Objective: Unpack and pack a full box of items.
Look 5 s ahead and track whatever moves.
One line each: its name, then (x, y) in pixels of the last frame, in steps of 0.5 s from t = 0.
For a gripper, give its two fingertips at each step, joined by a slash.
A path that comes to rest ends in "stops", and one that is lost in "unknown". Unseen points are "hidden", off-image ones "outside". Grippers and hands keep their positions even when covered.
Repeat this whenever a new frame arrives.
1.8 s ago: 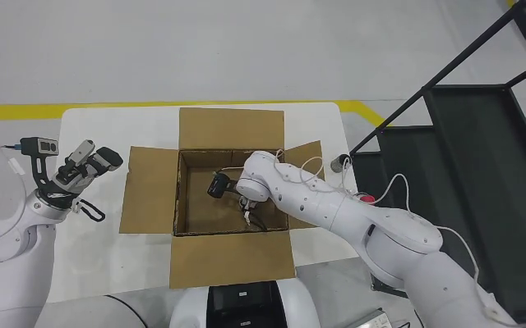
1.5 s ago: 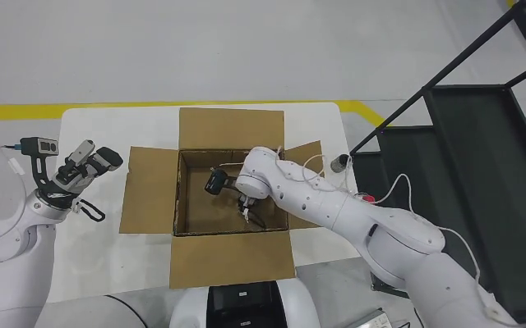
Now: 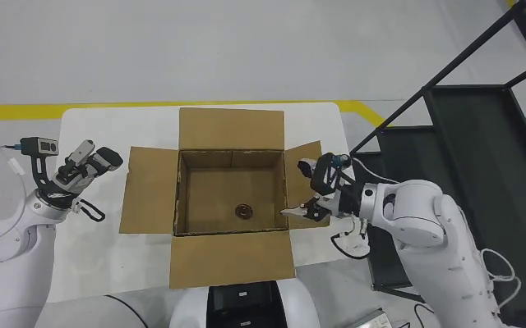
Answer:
blue WD-40 spray can with red cap: hidden (353, 205) (353, 205) (353, 205) (353, 205) (353, 205) (361, 202) (370, 198) (382, 187) (325, 194) (273, 197)
robot's right gripper: (281, 217)/(300, 164) (341, 203)/(372, 169) (341, 206)/(375, 175) (354, 199)/(391, 178) (348, 211)/(382, 191) (338, 213)/(372, 195) (333, 208)/(362, 193) (350, 199)/(367, 190) (364, 192)/(384, 174) (308, 207)/(322, 179) (261, 209)/(268, 186)

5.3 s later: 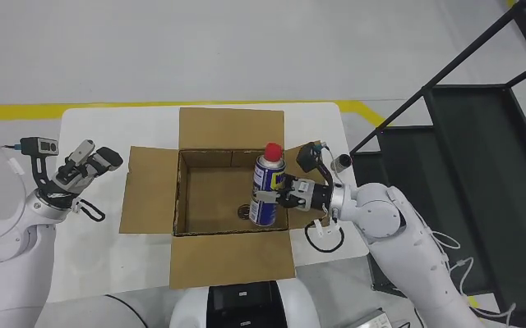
round metal flange with holes: (246, 212) (246, 212) hidden (246, 212) (247, 209) (253, 203) stops
blue WD-40 spray can with red cap: (267, 186) (267, 186) (241, 192) (228, 197) stops
robot's right gripper: (255, 195)/(264, 179) (255, 195)/(264, 179) (226, 196)/(242, 188) (214, 200)/(233, 195) (218, 201)/(237, 198) (206, 199)/(242, 194) (212, 199)/(243, 186) (290, 172)/(315, 145) (343, 160)/(374, 155) (344, 159)/(375, 157) (336, 156)/(372, 159)

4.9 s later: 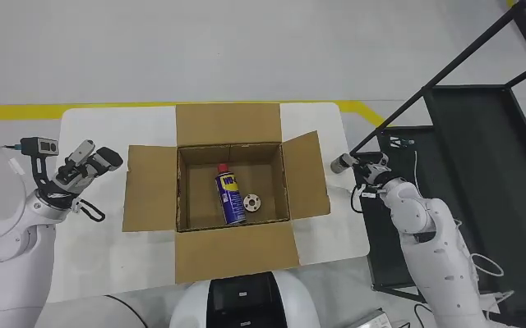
dark metal cylinder: (341, 163) (341, 163) (341, 163) (340, 163) (321, 161) (298, 158) (274, 158) (253, 168) (247, 173) (247, 176) (249, 181)
robot's right gripper: (341, 155)/(377, 158) (327, 156)/(363, 159) (322, 158)/(358, 162) (331, 157)/(348, 159) (347, 141)/(364, 143) (332, 122)/(353, 116) (252, 165)/(270, 149) (241, 168)/(257, 153) (234, 174)/(248, 159) (236, 172)/(249, 158) (237, 177)/(254, 156)

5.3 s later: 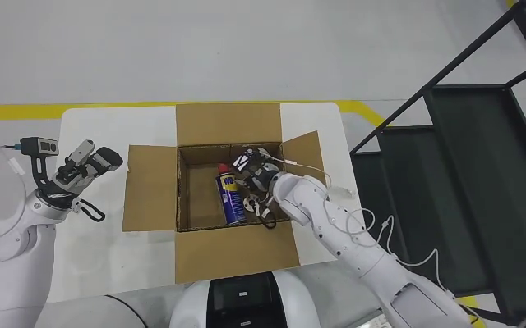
dark metal cylinder: (251, 184) (261, 193) stops
robot's right gripper: (234, 184)/(263, 151) (230, 208)/(254, 161) (256, 222)/(270, 169) stops

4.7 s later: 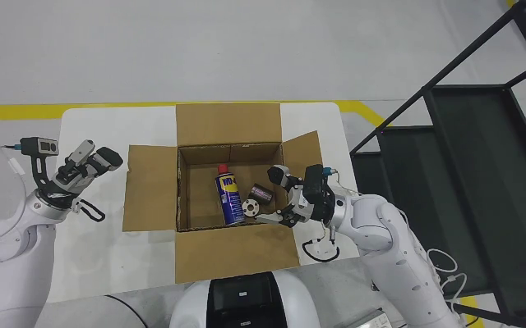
brown cardboard box: (232, 188) (232, 188) (232, 188) (232, 188) (232, 188) (232, 188) (232, 188) (232, 188) (232, 188) (232, 179) (231, 176)
robot's left gripper: (118, 150)/(88, 144) (118, 150)/(88, 144) (110, 153)/(95, 145) (141, 158)/(123, 152) (182, 155)/(161, 148) (196, 161)/(187, 156) (194, 160)/(190, 158) (177, 150)/(161, 149) (164, 145)/(147, 142) (157, 138)/(143, 132) (160, 137)/(146, 133)
robot's right gripper: (256, 222)/(269, 169) (256, 222)/(269, 169) (267, 231)/(270, 173) (326, 172)/(337, 146) (302, 201)/(304, 175) (255, 225)/(262, 193) (245, 228)/(257, 196) (294, 235)/(298, 202) (293, 273)/(294, 243) (289, 274)/(273, 236) (277, 233)/(270, 203)

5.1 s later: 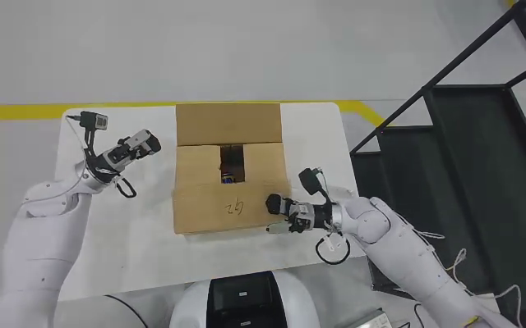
robot's left gripper: (159, 137)/(146, 133) (144, 124)/(144, 116) (157, 122)/(161, 107) (177, 121)/(177, 107) (190, 116)/(185, 104) (195, 139)/(191, 136) (196, 167)/(195, 164) (194, 175)/(198, 174) stops
robot's right gripper: (269, 231)/(267, 202) (255, 236)/(256, 202) (257, 238)/(257, 202) (259, 236)/(259, 201) (260, 235)/(260, 201) (257, 226)/(263, 195) (260, 214)/(275, 185) (275, 211)/(286, 181) (293, 228)/(307, 210) (283, 209)/(291, 200) (297, 199)/(296, 186)

